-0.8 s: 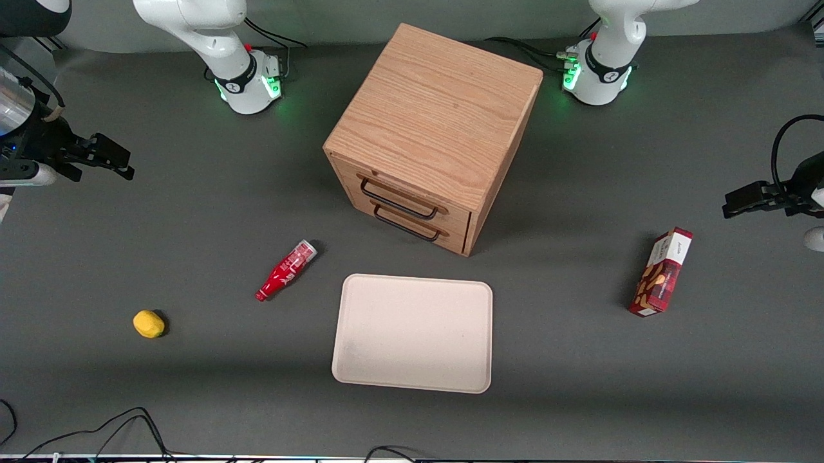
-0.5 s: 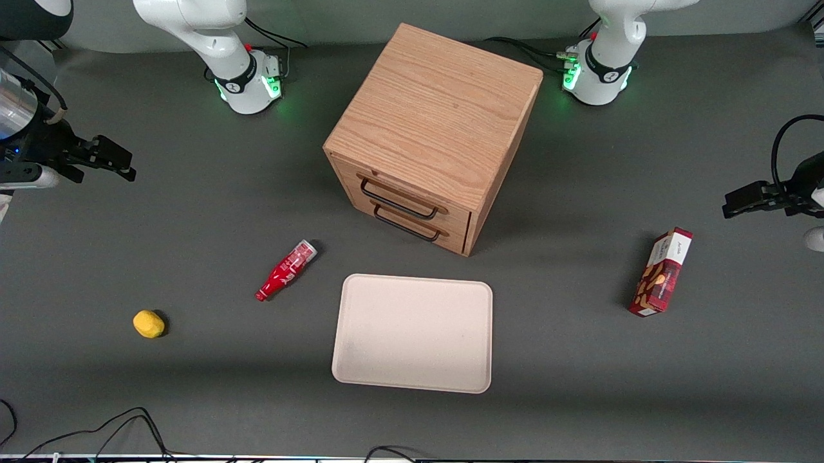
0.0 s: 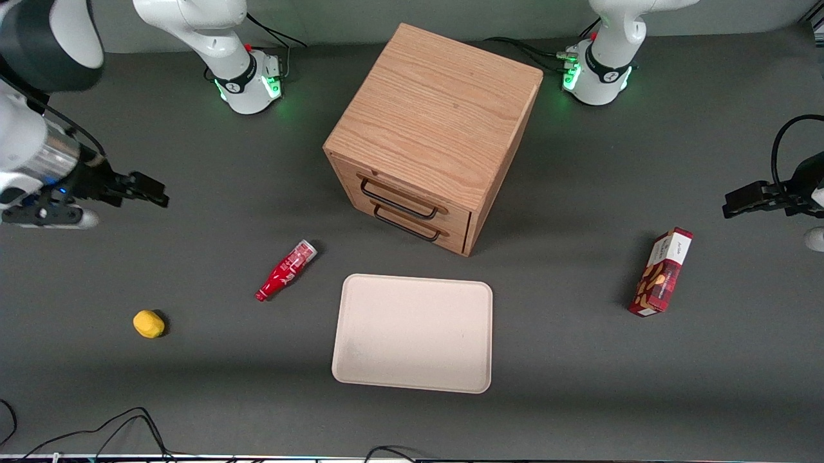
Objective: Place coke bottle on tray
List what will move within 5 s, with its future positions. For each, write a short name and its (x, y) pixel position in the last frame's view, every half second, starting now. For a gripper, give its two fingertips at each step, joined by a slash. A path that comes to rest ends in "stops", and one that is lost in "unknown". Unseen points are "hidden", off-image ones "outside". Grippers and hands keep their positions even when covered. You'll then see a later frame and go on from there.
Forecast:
red coke bottle: (287, 269) (287, 269) (287, 269) (287, 269) (285, 268) (276, 273) (277, 285) (310, 306) (348, 324) (356, 330) (357, 331)
gripper: (127, 204)/(169, 205) (227, 237)/(258, 252) (272, 249)/(295, 269) (278, 254)/(300, 273) (279, 257)/(298, 273) (276, 267)/(289, 278) (266, 270)/(285, 280) (302, 301)/(326, 302) (339, 319)/(359, 317) (348, 325)/(368, 323) (339, 328)/(370, 326)

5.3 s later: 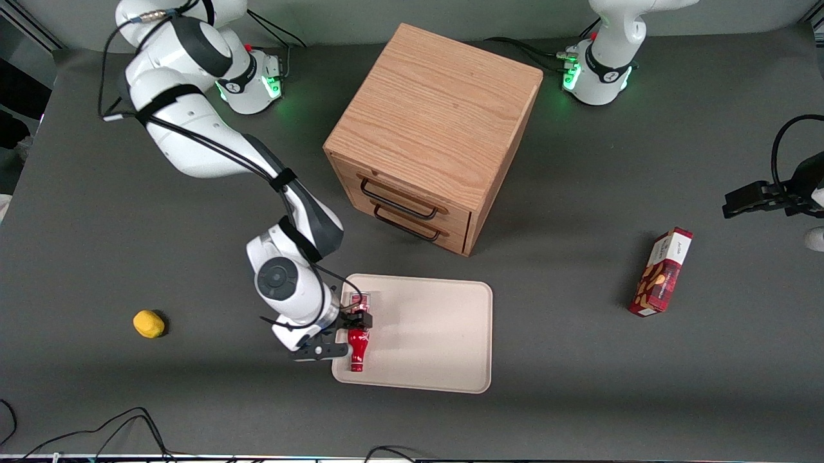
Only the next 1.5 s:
gripper: (327, 332)/(362, 329) (208, 296)/(250, 301) (142, 253)/(186, 254) (124, 197)/(167, 201)

